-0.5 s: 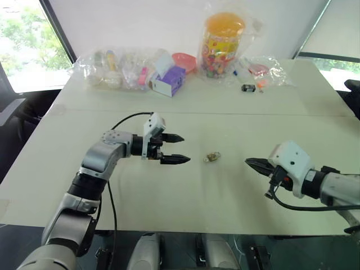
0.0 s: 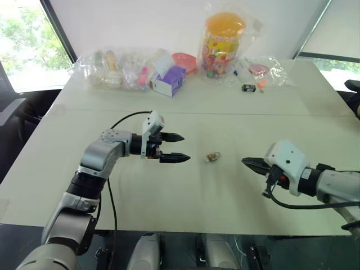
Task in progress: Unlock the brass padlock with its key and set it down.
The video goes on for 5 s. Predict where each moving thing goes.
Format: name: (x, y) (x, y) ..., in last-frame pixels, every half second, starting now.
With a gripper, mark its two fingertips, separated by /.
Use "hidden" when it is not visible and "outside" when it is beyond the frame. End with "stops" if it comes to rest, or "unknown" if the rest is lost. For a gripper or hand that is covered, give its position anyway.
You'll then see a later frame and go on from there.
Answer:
brass padlock: (213, 157) (213, 157) (212, 156) (210, 156) (208, 155) (209, 155) (213, 149) (212, 143) (212, 137) stops
small silver key: (206, 160) (206, 160) (205, 160) (203, 159) (201, 159) (200, 155) (204, 149) (203, 143) (202, 138) (203, 137) (203, 134)
left gripper: (184, 138)/(191, 157) (184, 139)/(190, 159) (184, 140)/(190, 161) (183, 140)/(189, 162) (182, 140)/(188, 161) (182, 138)/(189, 159) (187, 135)/(195, 154) (193, 134)/(199, 148) (199, 133)/(204, 143) (203, 135)/(205, 138) (206, 133)/(206, 135)
right gripper: (242, 159)/(241, 161) (233, 150)/(230, 164) (223, 141)/(218, 167) (214, 146)/(212, 167) (208, 144)/(208, 164) (206, 151)/(206, 158) (209, 145)/(209, 151) (210, 139)/(210, 146) (210, 132)/(210, 142) stops

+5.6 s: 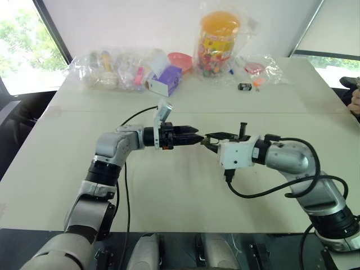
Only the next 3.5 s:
brass padlock: (209, 141) (209, 140) (209, 140) (202, 140) (199, 141) (200, 141) (202, 147) (205, 153)
left gripper: (199, 130)/(204, 138) (203, 133)/(208, 140) (209, 137)/(211, 140) (202, 138)/(204, 142) (200, 139)/(202, 143) (200, 137)/(202, 142) (202, 142)/(204, 145) (205, 149)/(208, 152)
right gripper: (205, 135)/(204, 145) (205, 135)/(205, 145) (206, 134)/(206, 145) (207, 133)/(205, 147) (207, 136)/(206, 140) (206, 140)/(205, 142) (213, 151)/(212, 152) (218, 160)/(217, 163)

